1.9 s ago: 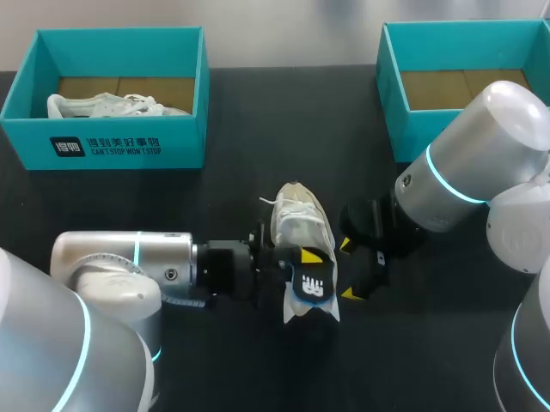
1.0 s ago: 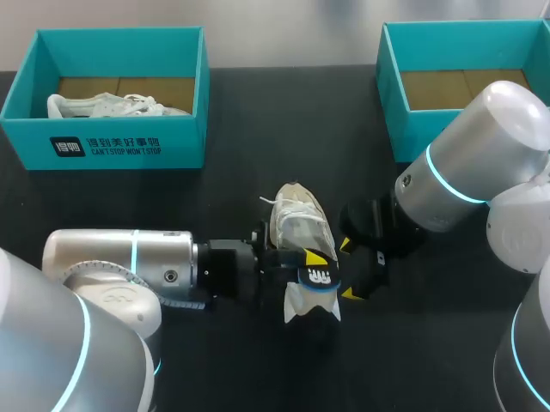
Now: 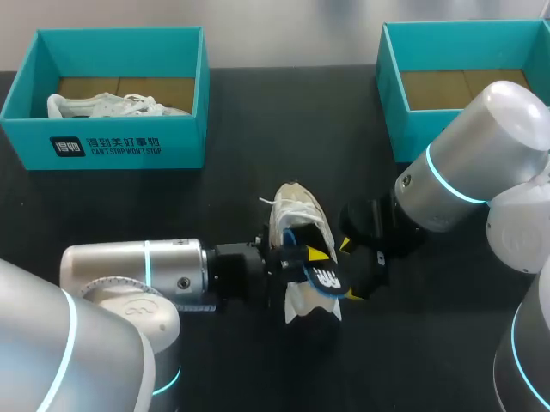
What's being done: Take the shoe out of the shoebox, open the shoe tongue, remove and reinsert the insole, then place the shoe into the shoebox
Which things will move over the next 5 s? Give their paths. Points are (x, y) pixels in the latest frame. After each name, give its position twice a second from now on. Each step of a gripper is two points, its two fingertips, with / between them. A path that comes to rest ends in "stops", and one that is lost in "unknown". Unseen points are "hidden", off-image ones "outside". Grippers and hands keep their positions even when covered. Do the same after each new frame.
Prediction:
robot's left gripper: (326, 265)/(325, 270) (325, 259)/(325, 271) (323, 260)/(323, 263) (319, 263)/(318, 266) (320, 256)/(318, 274) (313, 243)/(309, 271) (319, 240)/(311, 265) (321, 252)/(314, 266) (320, 259)/(319, 262) (314, 265)/(314, 267) (311, 260)/(311, 262)

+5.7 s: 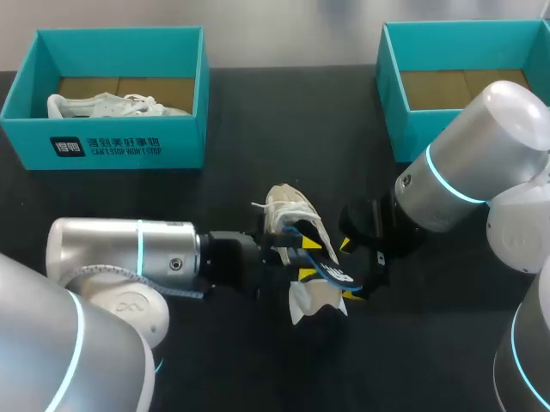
robot's left gripper: (318, 253)/(316, 272) (328, 251)/(322, 269) (329, 258)/(321, 274) (327, 262)/(322, 270) (324, 266)/(323, 269) (323, 264)/(323, 267) (328, 262)/(329, 265) (321, 261)/(321, 264) (322, 258)/(322, 261) (325, 257)/(323, 272) (314, 262)/(313, 264)

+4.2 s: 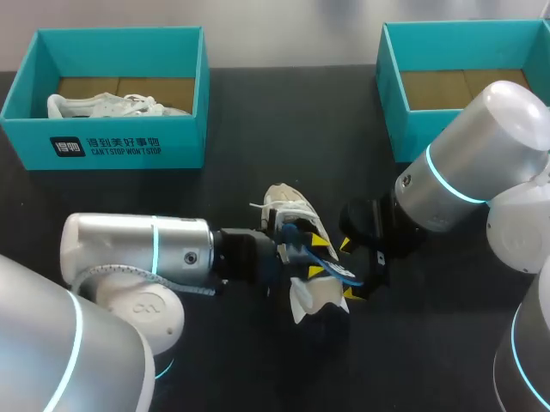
robot's left gripper: (326, 253)/(325, 268) (321, 265)/(321, 269) (314, 262)/(313, 264) (327, 250)/(320, 273) (325, 243)/(317, 265) (320, 253)/(316, 261) (309, 260)/(308, 262) (307, 262)/(306, 264) (309, 251)/(305, 263) (318, 248)/(309, 270) (334, 252)/(324, 269)

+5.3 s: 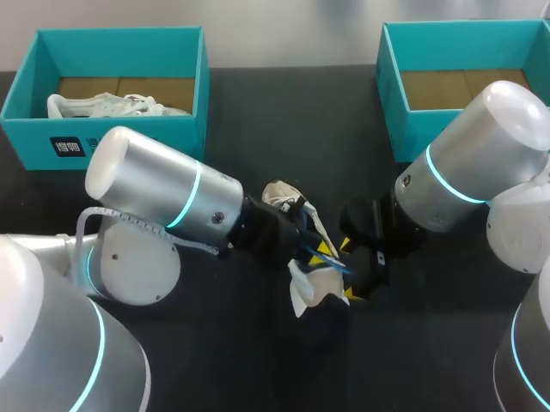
robot's left gripper: (328, 260)/(326, 263) (325, 257)/(323, 260) (329, 264)/(327, 267) (337, 265)/(336, 268) (338, 262)/(337, 265) (340, 264)/(338, 272) (332, 250)/(326, 270) (328, 238)/(319, 259) (327, 245)/(316, 262) (319, 246)/(310, 259) (323, 252)/(320, 255)

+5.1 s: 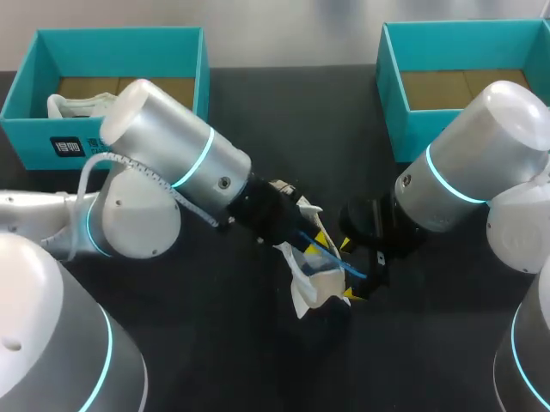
black and blue insole: (317, 244) (315, 247) (312, 250) (312, 254) (309, 255) (305, 252) (307, 250) (309, 254) stops
robot's left gripper: (323, 252)/(321, 255) (319, 256)/(317, 259) (324, 256)/(323, 260) (326, 255)/(326, 258) (323, 258)/(323, 262) (311, 259)/(312, 262) (312, 254)/(312, 257) (316, 257)/(316, 260) (322, 258)/(322, 261) (325, 259)/(325, 262) (318, 260)/(318, 263)

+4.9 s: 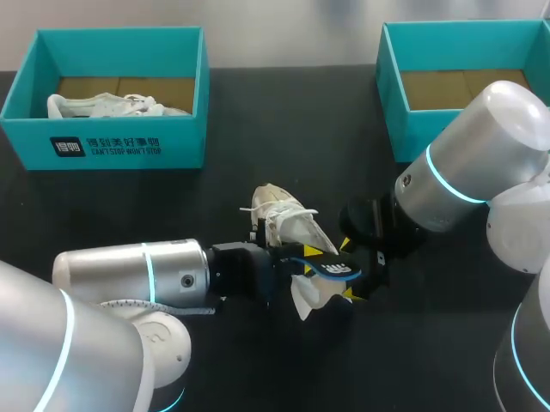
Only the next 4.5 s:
black and blue insole: (308, 257) (308, 255) (310, 257) (310, 254) (307, 250) (307, 248) (306, 246) (305, 245) (307, 246) (304, 243)
robot's left gripper: (321, 259)/(321, 263) (315, 258)/(315, 261) (321, 249)/(321, 267) (328, 256)/(328, 270) (319, 262)/(319, 265) (329, 253)/(329, 267) (332, 262)/(332, 265) (317, 263)/(317, 266) (331, 253)/(330, 270) (328, 264)/(328, 267)

